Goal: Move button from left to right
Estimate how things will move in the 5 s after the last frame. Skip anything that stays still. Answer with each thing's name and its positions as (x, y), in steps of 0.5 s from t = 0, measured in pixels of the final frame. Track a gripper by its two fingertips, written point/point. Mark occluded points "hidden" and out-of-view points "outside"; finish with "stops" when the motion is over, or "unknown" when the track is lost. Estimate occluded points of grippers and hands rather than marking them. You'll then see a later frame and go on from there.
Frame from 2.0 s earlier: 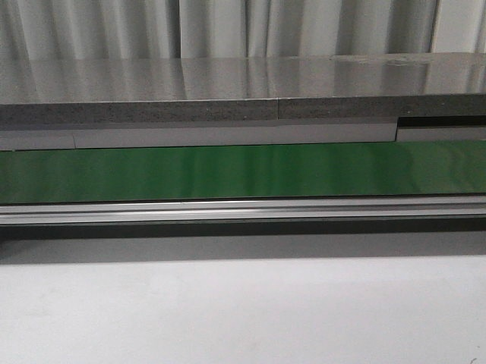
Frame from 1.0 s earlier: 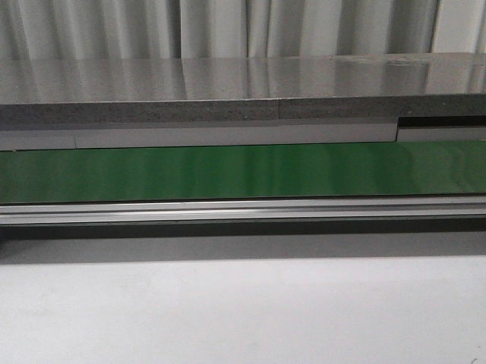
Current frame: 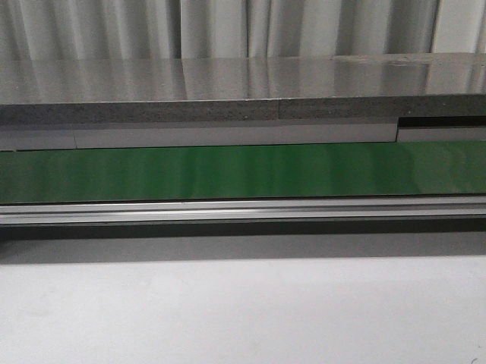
yellow and black push button: hidden hidden hidden hidden hidden (15, 163) (40, 164) (66, 165) (96, 164) (126, 164) (158, 163)
robot's left gripper: outside outside outside outside/(15, 199) outside/(14, 152) outside outside outside outside outside outside

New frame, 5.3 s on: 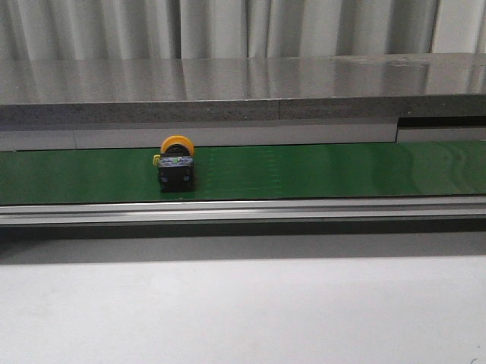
yellow and black push button: (175, 162) (205, 161) (233, 161) (266, 161) (297, 160) (328, 159) (359, 158) (389, 158) (415, 158) (419, 154) hidden
robot's right gripper: outside outside outside outside outside outside (469, 64)/outside (388, 117)/(438, 118) (391, 181)/(435, 174) (401, 182)/(430, 177) (468, 114)/outside

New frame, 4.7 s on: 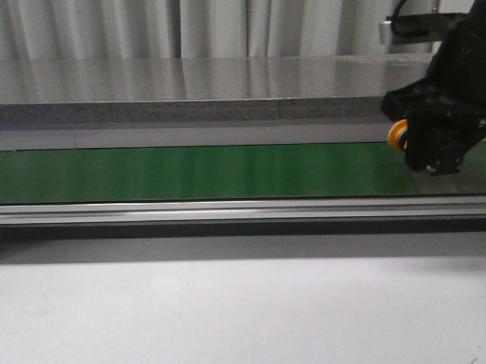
robot's right gripper: (410, 165)/(440, 161) outside outside outside outside outside outside (459, 55)/outside outside outside outside

